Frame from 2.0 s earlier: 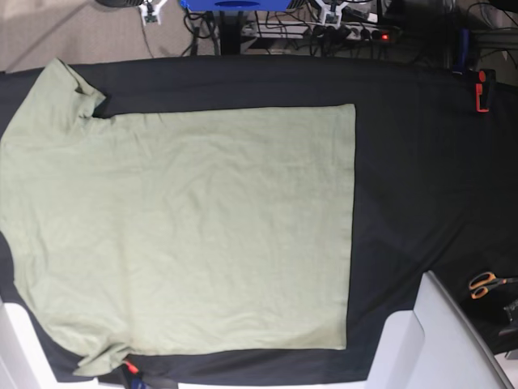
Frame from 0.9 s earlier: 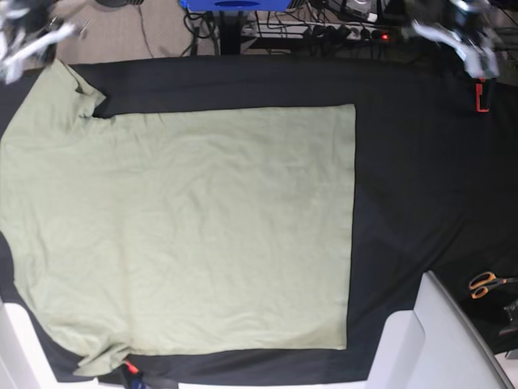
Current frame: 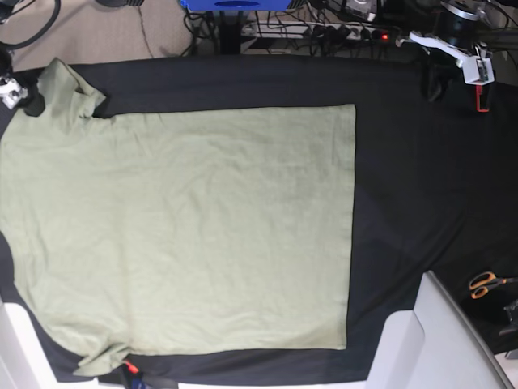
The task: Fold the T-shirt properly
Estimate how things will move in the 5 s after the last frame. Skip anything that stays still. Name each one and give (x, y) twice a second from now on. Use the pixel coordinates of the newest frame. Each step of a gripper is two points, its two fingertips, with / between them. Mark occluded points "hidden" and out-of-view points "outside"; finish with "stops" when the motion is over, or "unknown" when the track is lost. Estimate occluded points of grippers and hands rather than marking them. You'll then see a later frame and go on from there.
light green T-shirt: (176, 224) (176, 224) (176, 224) (176, 224) (176, 224) (177, 225) (176, 228) (175, 233) (177, 249) (179, 262) (180, 266)
robot's left gripper: (435, 97)/(430, 97) (436, 92)/(430, 92) (406, 97)/(389, 103) (366, 103)/(350, 110) (342, 116)/(327, 123) (336, 118)/(335, 118) (334, 143)/(333, 143) (330, 174)/(329, 175) (328, 192)/(327, 193) (342, 220)/(341, 221) (341, 234)/(340, 235)
robot's right gripper: (34, 116)/(18, 97) (49, 115)/(35, 101) (57, 96)/(56, 96) (57, 96)/(56, 96) (57, 97)/(56, 96) (58, 94)/(58, 94) (35, 131)/(34, 130) (26, 170)/(26, 170) (34, 201)/(34, 201) (26, 232)/(26, 232) (37, 256)/(37, 256)

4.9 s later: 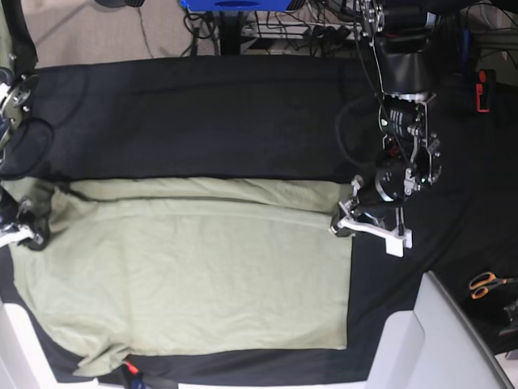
robot's left gripper: (339, 232)/(338, 233) (339, 257)/(339, 258) (340, 260)/(339, 260) (390, 282)/(349, 301) (393, 173)/(357, 189) (388, 155)/(356, 175) (387, 156)/(355, 176) (354, 162)/(327, 188) (359, 187)/(341, 220) (328, 209)/(318, 226) (329, 203)/(329, 204)
robot's right gripper: (38, 251)/(38, 251) (43, 273)/(43, 273) (40, 278)/(37, 275) outside (15, 209)/(13, 182) (13, 232)/(14, 204) (17, 209)/(17, 205) (18, 206)/(18, 205) stops

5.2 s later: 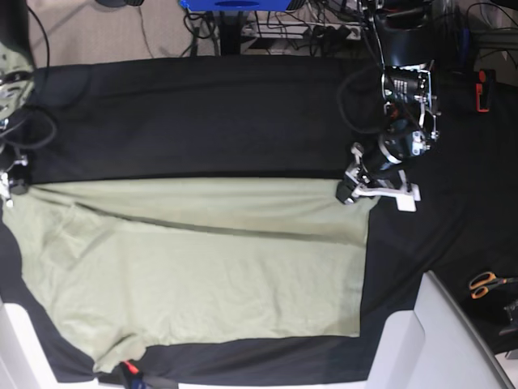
light green T-shirt: (187, 261) (202, 225) (214, 190) (216, 178) stops
robot's left gripper: (345, 199)/(345, 199) (361, 157)/(361, 157) (385, 118)/(385, 118) (388, 113)/(387, 113) (417, 94)/(392, 112) (499, 94)/(475, 120) (497, 91)/(473, 117) (496, 89)/(472, 115) (490, 85)/(467, 113) stops
robot's right gripper: (16, 195)/(16, 194) (25, 156)/(24, 155) (45, 98)/(44, 97) (45, 89)/(45, 88) (44, 96)/(37, 77) (37, 166)/(12, 159) (74, 149)/(47, 148) (59, 151)/(58, 151) (54, 161)/(54, 161) (55, 159)/(54, 159) (61, 171)/(42, 169)

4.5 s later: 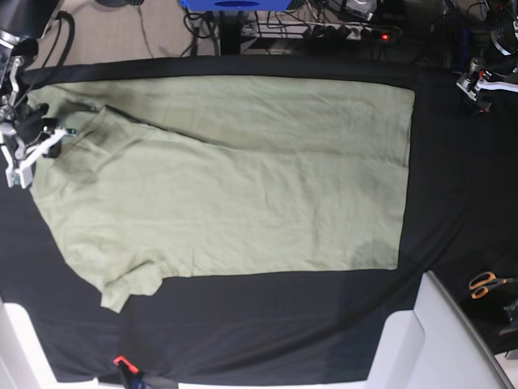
robot's left gripper: (490, 86)/(467, 113) (490, 86)/(467, 113) (490, 90)/(468, 118) (491, 90)/(468, 118) (491, 90)/(468, 118) (491, 90)/(468, 118) (490, 90)/(468, 117) (490, 90)/(467, 117) (490, 90)/(467, 117) (490, 90)/(467, 117) (483, 101)/(462, 130)
robot's right gripper: (55, 159)/(54, 159) (61, 171)/(42, 169) (79, 176)/(61, 174) (73, 175)/(55, 172) (63, 171)/(62, 170) (63, 190)/(62, 190) (62, 202)/(61, 201) (82, 213)/(81, 213) (87, 217)/(86, 217) (98, 217)/(96, 217) (47, 255)/(17, 242)

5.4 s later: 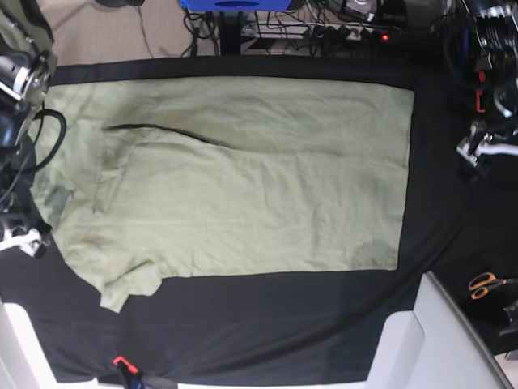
robot's left gripper: (487, 150)/(464, 179) (468, 189)/(436, 212) (465, 178)/(433, 200) (464, 174)/(431, 196) (464, 174)/(431, 195) (464, 174)/(431, 195) (463, 173)/(431, 195) (464, 172)/(431, 193) (464, 170)/(431, 192) (464, 170)/(431, 191) (453, 207)/(423, 233)
robot's right gripper: (37, 256)/(13, 240) (65, 245)/(38, 233) (57, 238)/(55, 238) (57, 237)/(56, 237) (64, 238)/(64, 238) (62, 211)/(61, 211) (73, 221)/(43, 219) (80, 255)/(57, 245) (94, 252)/(72, 241) (87, 246)/(80, 242) (86, 243)/(86, 242)

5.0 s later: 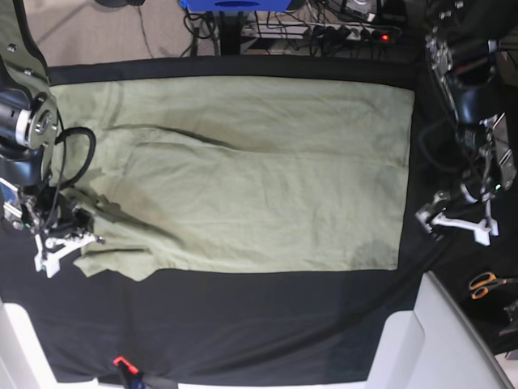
light green T-shirt: (220, 174) (220, 174) (220, 174) (219, 171) (219, 163) (219, 163) (219, 163) (219, 163) (220, 166) (222, 174) (224, 177)
robot's left gripper: (453, 207)/(423, 233) (410, 217)/(376, 239) (397, 215)/(391, 219) (400, 205)/(400, 206) (425, 183)/(401, 199) (432, 212)/(399, 236) (421, 222)/(387, 244) (406, 226)/(403, 228) (406, 231)/(406, 231) (417, 264)/(416, 264) (403, 284)/(402, 285)
robot's right gripper: (86, 243)/(86, 242) (85, 243)/(84, 242) (84, 242)/(84, 242) (84, 242)/(84, 242) (83, 240)/(83, 240) (84, 239)/(83, 239) (83, 239)/(82, 239) (83, 239)/(82, 239) (81, 244)/(80, 244) (84, 273)/(83, 272) (79, 298)/(78, 298)

